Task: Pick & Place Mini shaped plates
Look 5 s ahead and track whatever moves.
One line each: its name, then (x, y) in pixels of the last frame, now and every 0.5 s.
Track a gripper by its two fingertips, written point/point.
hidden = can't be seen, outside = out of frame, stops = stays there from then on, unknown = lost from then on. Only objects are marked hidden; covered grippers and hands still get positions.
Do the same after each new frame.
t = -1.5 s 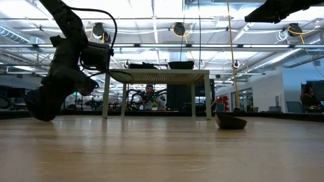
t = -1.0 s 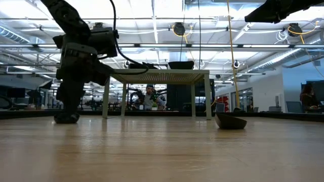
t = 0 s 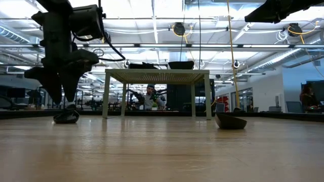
small dark shaped plate: (66, 117) (68, 117) (71, 117) (73, 117) (76, 117) (76, 117) (78, 113) (85, 92) (105, 69) (134, 46) (151, 38)
robot's left gripper: (61, 104)/(73, 101) (51, 108)/(60, 104) (48, 118)/(57, 116) (78, 117)/(88, 112) (98, 110)/(101, 107) (88, 115)/(86, 114) (84, 123)/(83, 123) (82, 112)/(82, 112) (130, 59)/(130, 58) (140, 31)/(141, 31) (150, 43)/(151, 43)

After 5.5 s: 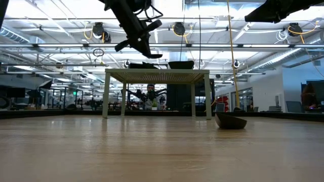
small dark shaped plate: (152, 56) (152, 63) (151, 66) (148, 67) stops
small dark shaped plate: (231, 121) (231, 121) (231, 121) (231, 121) (231, 121) (231, 121) (231, 121) (231, 122) (232, 122) (232, 121) (212, 64)
robot's left gripper: (151, 57)/(152, 57) (151, 63)/(151, 63) (150, 67)/(151, 67) (147, 63)/(152, 61) (158, 45)/(163, 41) (181, 39)/(189, 32) (209, 83)/(222, 75) (206, 113)/(220, 110) (208, 118)/(221, 116) (219, 120)/(220, 120) (226, 65)/(226, 65)

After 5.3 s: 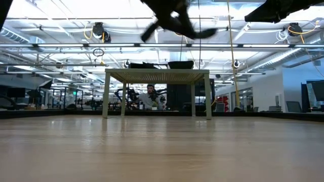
small dark shaped plate: (201, 34) (177, 43) (153, 52) (152, 55) (154, 61) (153, 62) (153, 64) (154, 63) (153, 65) stops
robot's left gripper: (199, 38)/(199, 38) (150, 43)/(150, 43) (146, 53)/(147, 53) (148, 54)/(148, 54) (150, 61)/(150, 61) (148, 62)/(149, 61) (148, 66)/(148, 66) (150, 63)/(150, 63) (151, 63)/(151, 63) (149, 64)/(152, 63) (144, 44)/(152, 39)

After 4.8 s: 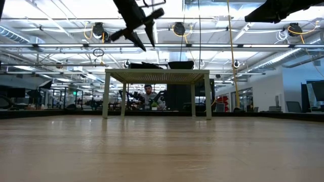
small dark shaped plate: hidden hidden hidden hidden hidden (3, 121) (74, 127) (145, 121) (144, 121) stops
robot's left gripper: (147, 52)/(155, 48) (111, 41)/(120, 35) (9, 1)/outside outside outside outside (67, 147)/(64, 149) (144, 114)/(140, 116) (136, 98)/(135, 100) (112, 104)/(132, 103) (110, 127)/(132, 122)

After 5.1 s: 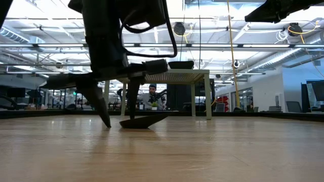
small dark shaped plate: (143, 122) (142, 119) (142, 119) (142, 119) (138, 118) (143, 120) (150, 83) (164, 45) (159, 42) (156, 51) (155, 57)
robot's left gripper: (109, 128)/(131, 124) (135, 117)/(147, 119) (148, 99)/(160, 98) (124, 107)/(141, 106) (116, 123)/(132, 124) (132, 122)/(133, 122) (143, 86)/(143, 85) (159, 46)/(159, 46) (156, 38)/(156, 38) (150, 51)/(150, 51) (151, 56)/(152, 56)

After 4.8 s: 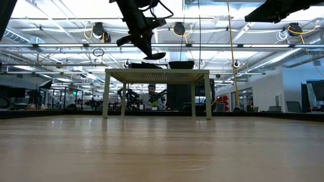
small dark shaped plate: (154, 57) (155, 58) (154, 61) (153, 65) stops
robot's left gripper: (151, 56)/(151, 56) (151, 56)/(152, 56) (149, 57)/(153, 55) (144, 33)/(150, 29) (114, 9)/(119, 6) (87, 5)/(93, 2) (79, 16)/(85, 13) (85, 11)/(88, 4) (86, 12)/(87, 3) (90, 27)/(90, 18) (90, 34)/(90, 25)

